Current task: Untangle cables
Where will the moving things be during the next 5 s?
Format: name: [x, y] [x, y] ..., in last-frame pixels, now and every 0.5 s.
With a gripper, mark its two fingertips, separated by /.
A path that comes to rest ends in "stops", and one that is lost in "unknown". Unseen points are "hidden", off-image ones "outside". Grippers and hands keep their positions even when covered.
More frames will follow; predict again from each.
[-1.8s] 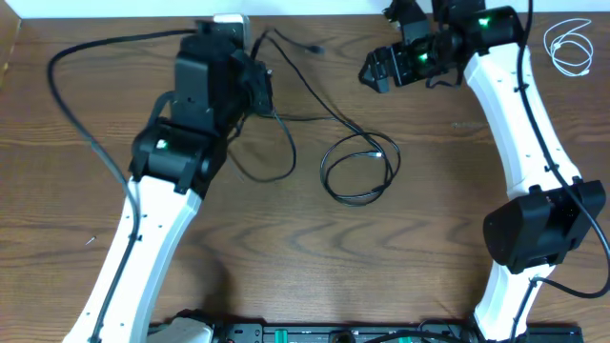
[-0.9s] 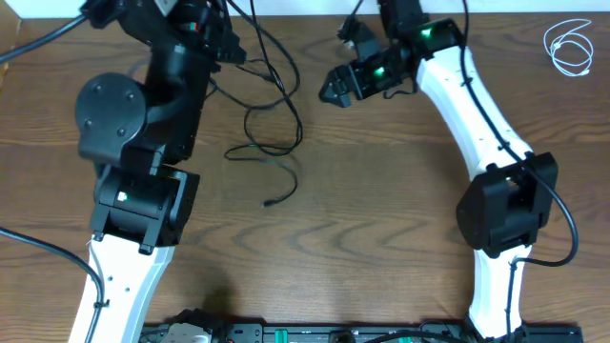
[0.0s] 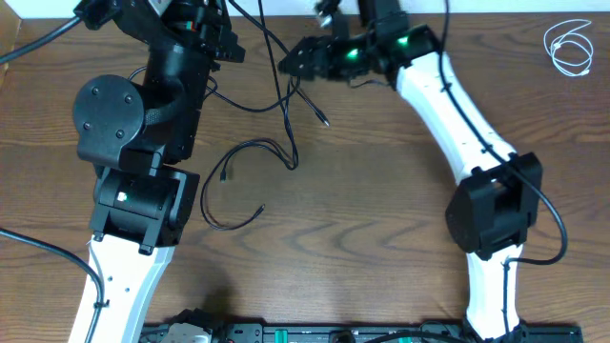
long black cable: [246, 119] [245, 99] [244, 79] [247, 68] [269, 95] [290, 122] [302, 145] [302, 152] [305, 148] stops
short black cable: [286, 112] [345, 112] [404, 111] [451, 107] [448, 92] [444, 76] [438, 61] [429, 54] [424, 57] [425, 61] [427, 66]
robot's left gripper: outside outside outside outside outside [197, 46]/[199, 46] [272, 82]/[308, 82] [319, 74]/[351, 84] [379, 71]/[408, 72] [411, 94]/[437, 92] [421, 104]/[429, 104]
robot's right gripper: [281, 69]/[305, 71] [310, 108]/[310, 108] [429, 89]/[429, 89] [515, 102]/[515, 102] [481, 28]/[481, 28] outside [428, 2]/[428, 2] outside outside [413, 0]/[413, 0] [413, 2]/[413, 2]

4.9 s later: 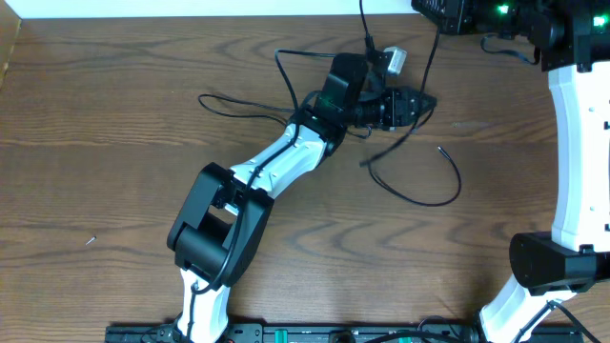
long black cable: [305, 148] [305, 148] [305, 148] [305, 148] [305, 148] [301, 146] [291, 142] [287, 135] [292, 132] stops
short black cable: [426, 65] [433, 69] [438, 72] [437, 71] [436, 68] [430, 64] [426, 54] [460, 43] [489, 54] [481, 59] [481, 59]
robot's left gripper: [421, 100]/[434, 101] [386, 107]/[387, 107] [361, 101]/[372, 103] [403, 91]/[412, 99] [433, 96]/[440, 107] [413, 106]/[425, 108] [379, 116]/[389, 116] [353, 124]/[364, 125] [337, 116]/[347, 116] [355, 107]/[372, 109] [363, 117]/[382, 119]
robot's right gripper: [413, 2]/[413, 2] [429, 8]/[429, 8] [434, 10]/[434, 10] [431, 12]/[431, 12] [428, 14]/[428, 14] outside outside outside outside outside outside

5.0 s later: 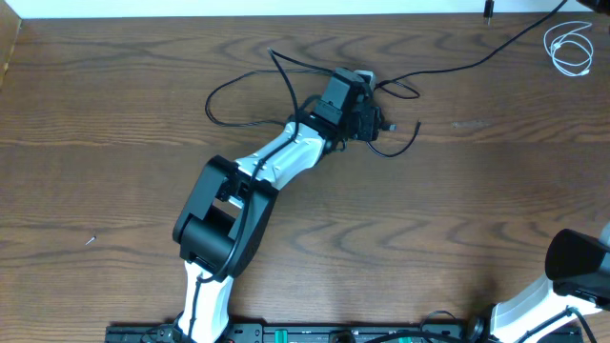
long black cable: [292, 133] [292, 133] [291, 134] [288, 136] [288, 136] [290, 136] [289, 137] [284, 139] [282, 142] [279, 144] [277, 147]
short black cable: [481, 59] [481, 58] [477, 53] [467, 42] [496, 116] [481, 157] [423, 175] [438, 192] [432, 195] [424, 195] [416, 195]
robot's left gripper: [363, 117]/[382, 119] [347, 117]/[367, 116] [352, 121]/[354, 121] [332, 126]/[334, 125] [331, 115]/[333, 116] [339, 100]/[341, 101] [335, 107]/[339, 109] [324, 114]/[347, 125] [301, 106]/[326, 114] [259, 93]/[286, 96] [259, 93]/[286, 97]
robot's right gripper: outside outside outside outside outside [570, 57]/[592, 68] [497, 70]/[535, 66] [443, 98]/[475, 87] [396, 122]/[422, 107] [351, 175]/[369, 152] [341, 198]/[353, 179]

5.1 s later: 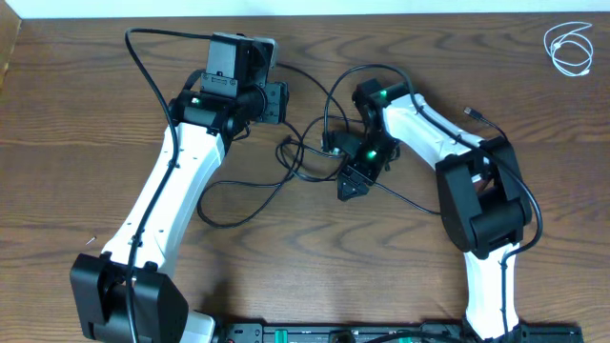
long black cable: [276, 148] [276, 148] [275, 149] [274, 150] [279, 147] [283, 144] [287, 141] stops
robot's left gripper: [259, 93]/[286, 96] [259, 95]/[285, 98] [259, 95]/[285, 98] [259, 95]/[285, 98] [259, 95]/[285, 99] [259, 97]/[285, 100] [259, 97]/[285, 100] [268, 100]/[294, 102] [233, 99]/[258, 93] stops
robot's right gripper: [341, 198]/[350, 182] [341, 193]/[341, 193] [337, 181]/[337, 181] [331, 211]/[338, 196] [333, 220]/[341, 202] [337, 228]/[339, 226] [356, 193]/[356, 193] [373, 128]/[373, 128] [356, 156]/[367, 150] [333, 170]/[344, 161] [306, 165]/[316, 158]

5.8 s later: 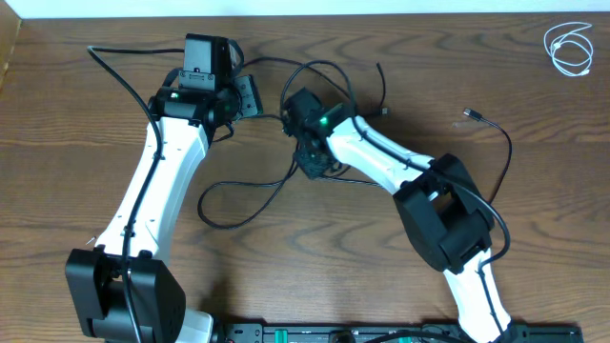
long black cable: [287, 136] [287, 136] [287, 136] [291, 124] [291, 124] [291, 124] [291, 124] [292, 125] [295, 131] [299, 131] [303, 130]
short black cable: [417, 181] [418, 177] [421, 171] [440, 167] [440, 162] [444, 160] [444, 160] [445, 160] [450, 160] [457, 135] [462, 103]
robot's left gripper: [229, 103]/[255, 96] [229, 104]/[255, 97] [229, 104]/[255, 97] [245, 104]/[271, 96] [334, 96]/[363, 99] [355, 95]/[386, 102] [359, 97]/[389, 104] [351, 85]/[354, 85] [288, 96]/[290, 96] [284, 116]/[285, 116] [283, 118]/[285, 117]
robot's right gripper: [310, 168]/[318, 161] [313, 169]/[314, 169] [331, 144]/[331, 144] [375, 92]/[375, 92] [375, 86]/[375, 86] [384, 81]/[384, 81] [384, 81]/[384, 81] [385, 85]/[385, 85] [400, 94]/[400, 94] [443, 80]/[443, 80] [461, 25]/[461, 25]

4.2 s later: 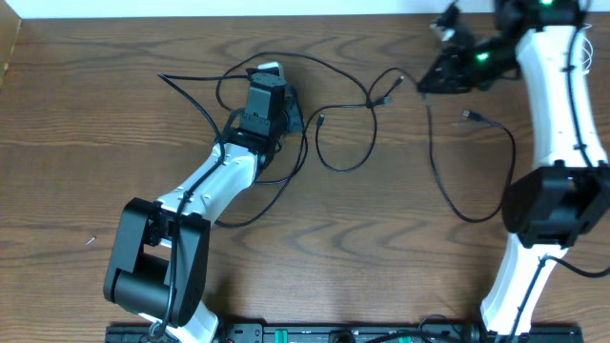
short black cable: [454, 156] [459, 124] [464, 93] [487, 102] [540, 86] [575, 127] [534, 210] stops
robot's left gripper: [286, 105]/[287, 104] [283, 117]/[285, 117] [283, 119]/[285, 119] [282, 123]/[284, 122] stops
robot's right gripper: [423, 87]/[423, 87] [435, 68]/[435, 68] [496, 17]/[496, 17] [492, 24]/[492, 24] outside outside outside [570, 87]/[606, 101] [501, 123]/[530, 134] [455, 149]/[479, 155] [466, 155]/[483, 160]

